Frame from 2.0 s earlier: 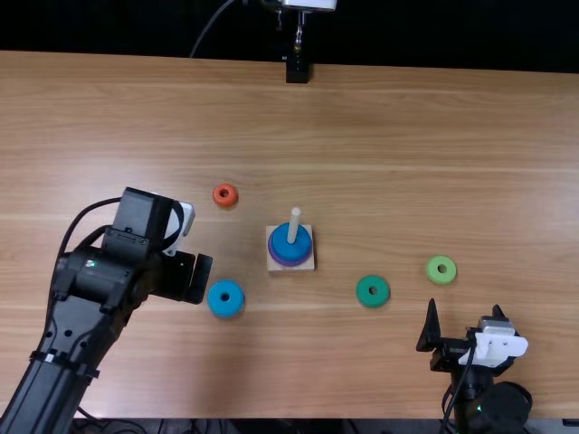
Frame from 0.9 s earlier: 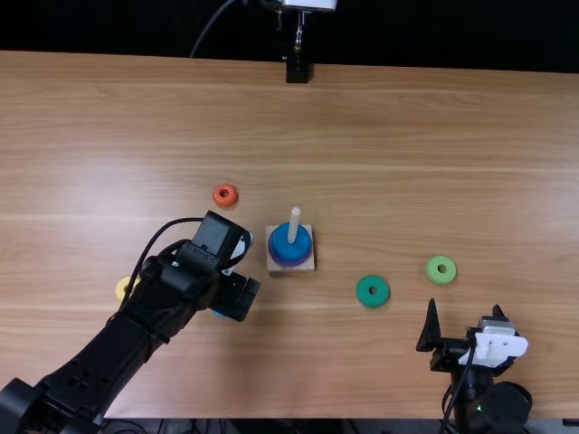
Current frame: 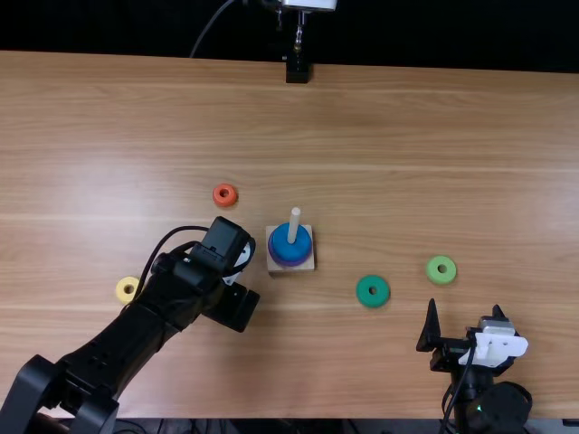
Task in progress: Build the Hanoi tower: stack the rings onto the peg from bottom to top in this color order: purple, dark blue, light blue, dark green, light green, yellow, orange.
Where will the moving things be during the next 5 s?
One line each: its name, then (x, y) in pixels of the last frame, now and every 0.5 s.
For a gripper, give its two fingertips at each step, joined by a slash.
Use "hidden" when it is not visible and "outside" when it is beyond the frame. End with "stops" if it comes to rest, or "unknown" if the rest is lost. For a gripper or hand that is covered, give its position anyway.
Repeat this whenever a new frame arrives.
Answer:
robot's left gripper: (195, 289)/(243, 311) (201, 290)/(248, 312) (203, 293)/(245, 313) (206, 297)/(239, 311) (199, 284)/(234, 296) (204, 243)/(243, 255) (227, 197)/(266, 210) (259, 193)/(297, 209) (273, 203)/(311, 218) (276, 206)/(314, 221) (276, 208)/(314, 223)

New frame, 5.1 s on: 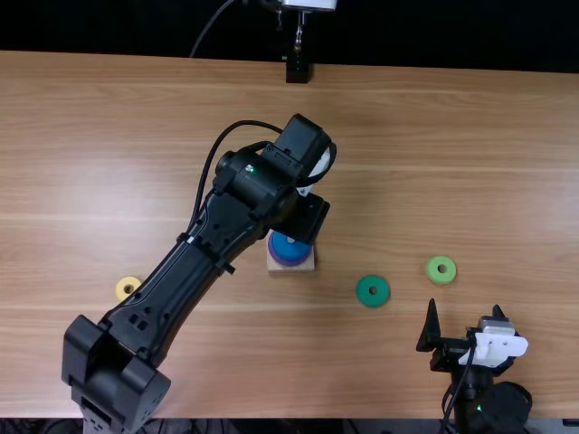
robot's left gripper: (276, 209)/(313, 224) (277, 212)/(321, 229) (277, 206)/(327, 225) (188, 138)/(253, 151) (109, 196)/(175, 202) (91, 282)/(153, 282) (100, 304)/(157, 304) (97, 300)/(156, 301) (99, 305)/(156, 306) (104, 303)/(163, 311) (104, 303)/(163, 311)

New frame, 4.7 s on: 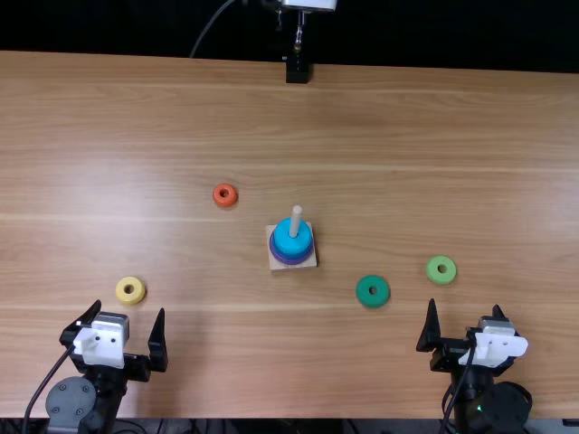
robot's right gripper: (433, 300)/(493, 305) (433, 300)/(493, 305) (433, 300)/(493, 305) (442, 295)/(505, 301) (442, 252)/(514, 249) (386, 251)/(447, 252) (371, 270)/(428, 270) (363, 293)/(417, 289) (349, 285)/(402, 280) (348, 289)/(399, 284) (351, 291)/(395, 287)

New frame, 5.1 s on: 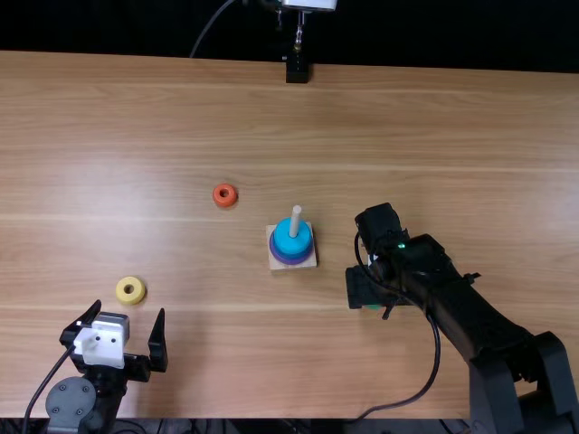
dark green ring: (373, 291) hidden hidden hidden hidden hidden hidden hidden hidden (293, 231) (292, 231)
robot's right gripper: (353, 292)/(393, 289) (354, 296)/(386, 293) (332, 265)/(368, 257) (305, 237)/(342, 225) (288, 219)/(325, 207) (281, 210)/(318, 199) (279, 212)/(315, 200) (274, 218)/(310, 206) (279, 233)/(323, 218) (266, 217)/(320, 200) (307, 201)/(367, 192)

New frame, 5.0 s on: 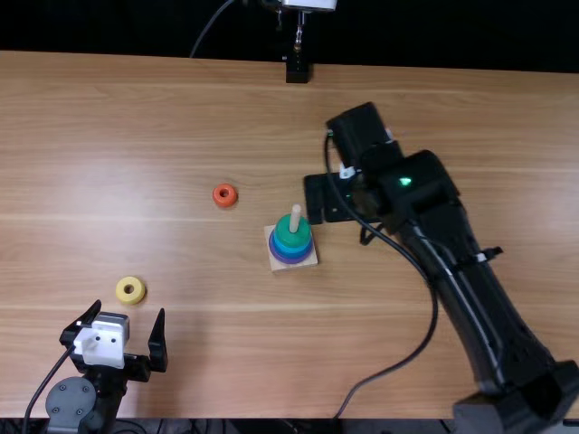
light green ring: hidden (441, 269) hidden (441, 269) (441, 269) (441, 269) (441, 269) (441, 269) (440, 269) (421, 255) (385, 228)
robot's right gripper: (307, 201)/(367, 192) (378, 243)/(436, 239) (420, 268)/(476, 270) (419, 254)/(474, 257) (414, 248)/(467, 252) (415, 247)/(465, 256) (415, 251)/(464, 261) (414, 256)/(462, 266) (424, 260)/(453, 266) (407, 249)/(438, 251) (348, 206)/(382, 199)

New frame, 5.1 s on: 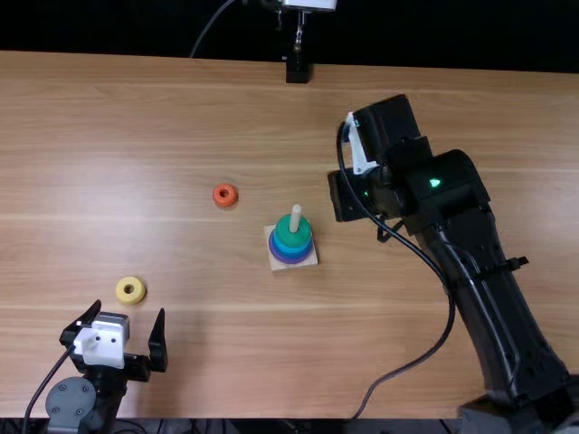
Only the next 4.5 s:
light green ring: hidden hidden hidden hidden (295, 212) (294, 216) (293, 224) stops
robot's right gripper: (332, 192)/(366, 183) (294, 202)/(327, 189) (278, 212)/(309, 198) (273, 205)/(304, 191) (273, 207)/(304, 192) (273, 211)/(304, 197) (271, 222)/(316, 201) (291, 142)/(350, 125) (438, 169)/(509, 172) (446, 272)/(515, 271)

